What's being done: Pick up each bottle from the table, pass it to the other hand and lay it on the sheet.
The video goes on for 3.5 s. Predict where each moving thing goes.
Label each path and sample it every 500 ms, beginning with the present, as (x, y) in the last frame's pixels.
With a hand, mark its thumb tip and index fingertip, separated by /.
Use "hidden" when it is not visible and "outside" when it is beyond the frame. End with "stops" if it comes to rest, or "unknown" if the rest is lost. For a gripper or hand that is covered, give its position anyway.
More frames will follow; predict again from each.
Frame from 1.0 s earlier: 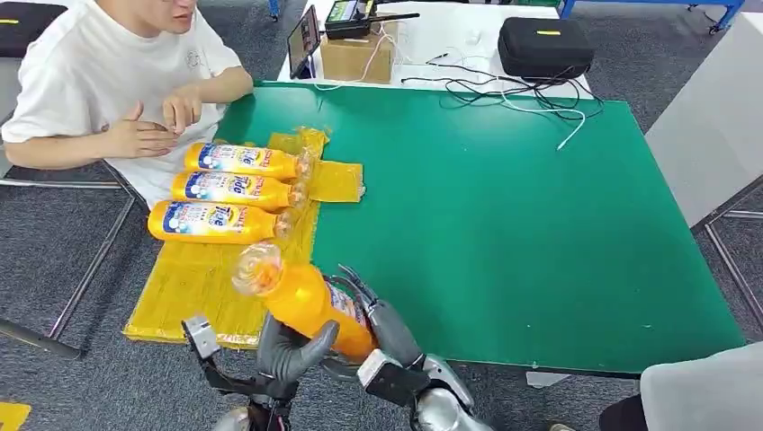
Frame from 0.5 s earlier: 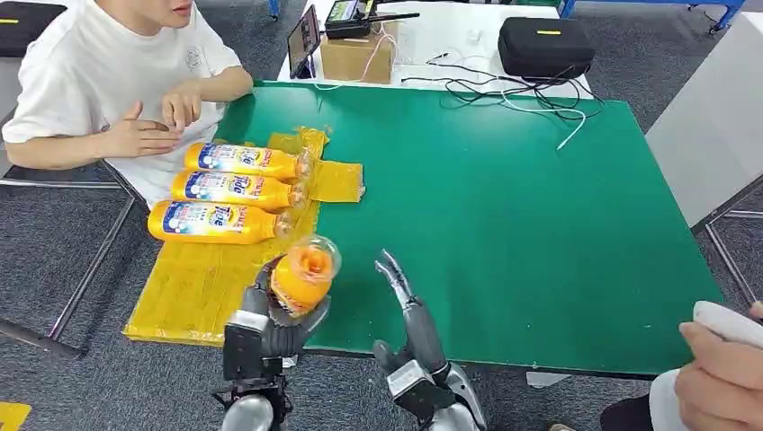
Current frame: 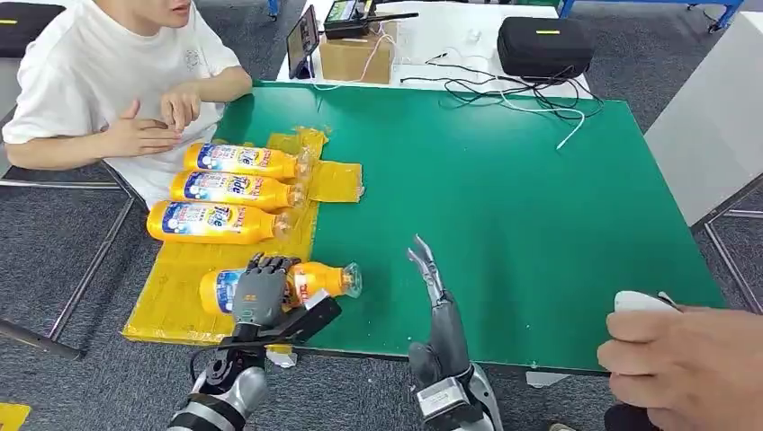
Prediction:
orange Tide bottle: (274, 287) (268, 271) (266, 270) stops
left robot hand: (303, 302)/(294, 260) (298, 287)/(290, 246) (299, 274)/(288, 231) (299, 260)/(287, 215) (302, 251)/(277, 197) (306, 244)/(262, 179) (323, 267)/(271, 203) (345, 301)/(291, 244)
right robot hand: (416, 348)/(409, 251) (423, 344)/(421, 245) (424, 347)/(422, 253) (424, 350)/(423, 260) (421, 352)/(422, 263) (416, 352)/(419, 263) (446, 334)/(460, 255) (490, 310)/(515, 245)
seated person's left hand (as seen): (136, 99)/(170, 127) (143, 105)/(175, 131) (172, 112)/(195, 129) (201, 120)/(214, 127) (225, 105)/(236, 107) (246, 76)/(259, 76) (267, 60)/(280, 55) (284, 55)/(296, 45)
seated person's right hand (as seen): (167, 120)/(179, 131) (170, 123)/(182, 132) (177, 80)/(180, 81) (183, 38)/(177, 30) (171, 42)/(160, 32) (147, 77)/(132, 70) (149, 91)/(133, 87) (166, 92)/(150, 88)
second person's hand: (680, 307)/(609, 321) (663, 282)/(600, 302) outside outside outside outside outside outside

